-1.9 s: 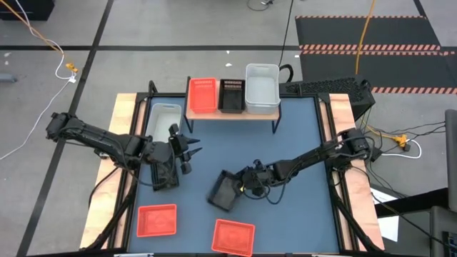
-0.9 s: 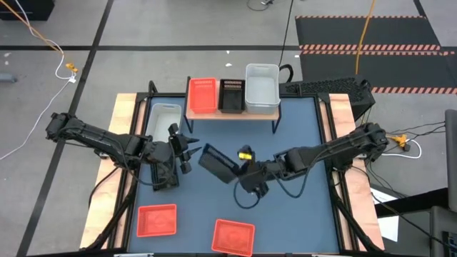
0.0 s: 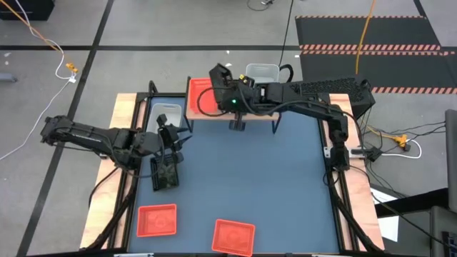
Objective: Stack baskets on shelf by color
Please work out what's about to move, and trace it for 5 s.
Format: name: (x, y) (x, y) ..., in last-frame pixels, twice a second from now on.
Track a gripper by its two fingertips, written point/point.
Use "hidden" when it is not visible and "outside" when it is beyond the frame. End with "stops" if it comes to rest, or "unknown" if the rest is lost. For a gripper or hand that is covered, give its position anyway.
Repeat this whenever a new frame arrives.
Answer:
black plastic basket: (224, 83) (211, 128) (243, 158) (235, 158) (227, 157) (221, 156) (221, 156) (220, 155) (216, 162) (220, 126) (229, 83)
robot's left gripper: (189, 130)/(191, 136) (189, 130)/(191, 136) (190, 136)/(192, 142) (191, 135)/(193, 141) (191, 139)/(193, 145) (192, 134)/(194, 141) stops
robot's right gripper: (231, 105)/(231, 105) (225, 144)/(225, 143) (252, 173)/(252, 173) (244, 176)/(244, 172) (236, 177)/(238, 168) (230, 175)/(231, 166) (215, 175)/(215, 167) (220, 174)/(220, 171) (224, 180)/(224, 180) (224, 137)/(223, 137) (231, 100)/(231, 100)

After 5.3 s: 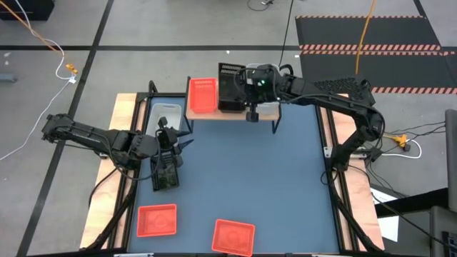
black plastic basket: (231, 83) (231, 90) stops
red plastic basket: (233, 237) (233, 237) (233, 237) (233, 237) (233, 237) (233, 237) (231, 230) (218, 160) (201, 75) (202, 84) (204, 91)
robot's left gripper: (190, 133)/(193, 139) (190, 133)/(193, 139) (190, 133)/(193, 139) (190, 133)/(192, 140) (190, 134)/(192, 140) (191, 133)/(193, 139) (191, 133)/(193, 139) (183, 121)/(186, 127) (157, 106)/(162, 111) stops
robot's right gripper: (234, 99)/(234, 99) (234, 104)/(234, 104) (235, 103)/(235, 98) (228, 136)/(227, 129) (251, 222)/(246, 216) (255, 234)/(249, 230) (251, 233)/(250, 233) (222, 193)/(222, 192) (208, 95)/(208, 95) (206, 96)/(206, 96) (209, 101)/(209, 99)

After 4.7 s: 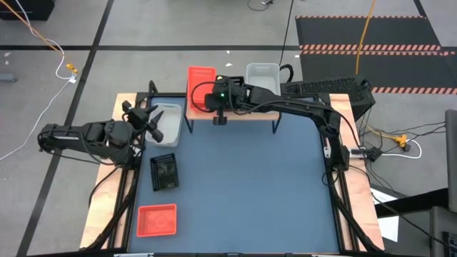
black plastic basket: (164, 172) (164, 172) (164, 172) (164, 172) (164, 172) (167, 171) (177, 176) (197, 133) (218, 92) (229, 84) (228, 89)
robot's left gripper: (159, 107)/(164, 111) (159, 107)/(164, 112) (162, 111)/(167, 116) (166, 115)/(169, 120) stops
robot's right gripper: (208, 99)/(208, 99) (209, 105)/(209, 101) (191, 143)/(189, 136) (173, 179)/(172, 172) (170, 192)/(168, 184) (175, 191)/(173, 184) (183, 188)/(183, 187) (213, 150)/(213, 149) (234, 100)/(234, 100) (241, 101)/(241, 101) (239, 104)/(239, 102)

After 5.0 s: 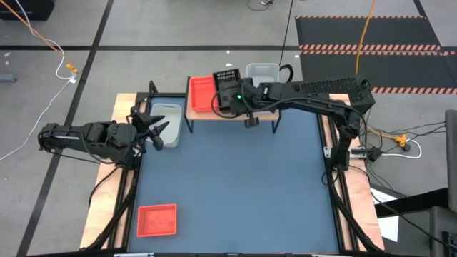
red plastic basket: (157, 220) (157, 220) (157, 220) (157, 220) (156, 221) (156, 221) (156, 221) (156, 221) (161, 218) (180, 199) (212, 175)
robot's left gripper: (166, 117)/(170, 122) (166, 117)/(170, 122) (166, 117)/(170, 122) (172, 124)/(176, 128) stops
robot's right gripper: (239, 104)/(239, 102) (238, 114)/(238, 108) (206, 177)/(204, 170) (185, 212)/(180, 206) (178, 213)/(174, 209) (175, 212)/(171, 209) (177, 213)/(172, 210) (175, 213)/(171, 210) (180, 211)/(178, 210) (197, 209)/(197, 209) (233, 186)/(233, 186)

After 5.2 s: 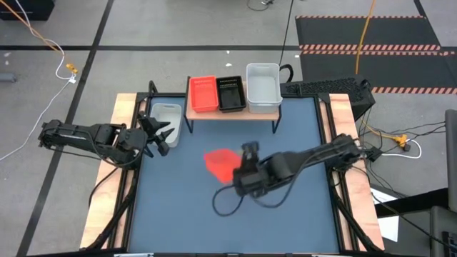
red plastic basket: (224, 166) (214, 108) (201, 81) (203, 85) (205, 86) (203, 88) (203, 88) (203, 87) (205, 84) (207, 84) (208, 87)
robot's right gripper: (244, 164)/(244, 164) (238, 115)/(239, 115) (217, 89)/(217, 89) (219, 94)/(219, 93) (210, 106)/(211, 101) (208, 101)/(208, 97) (211, 106)/(206, 101) (211, 106)/(205, 103) (213, 102)/(211, 100) (207, 95)/(206, 93) (210, 94)/(210, 94)

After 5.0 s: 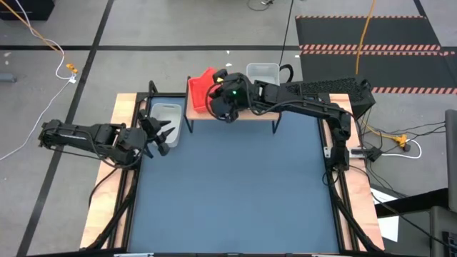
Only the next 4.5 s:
red plastic basket: (208, 87) (208, 87) (209, 86) (208, 86) (202, 84) (198, 79) (196, 75) (200, 81) (201, 86) (199, 90)
robot's right gripper: (210, 94)/(210, 94) (217, 93)/(214, 85) (213, 96)/(209, 88) (221, 96)/(216, 88) (219, 93)/(219, 92) (204, 80)/(204, 80) (200, 87)/(200, 87) (203, 95)/(203, 95) (200, 94)/(203, 93) (198, 108)/(201, 100)

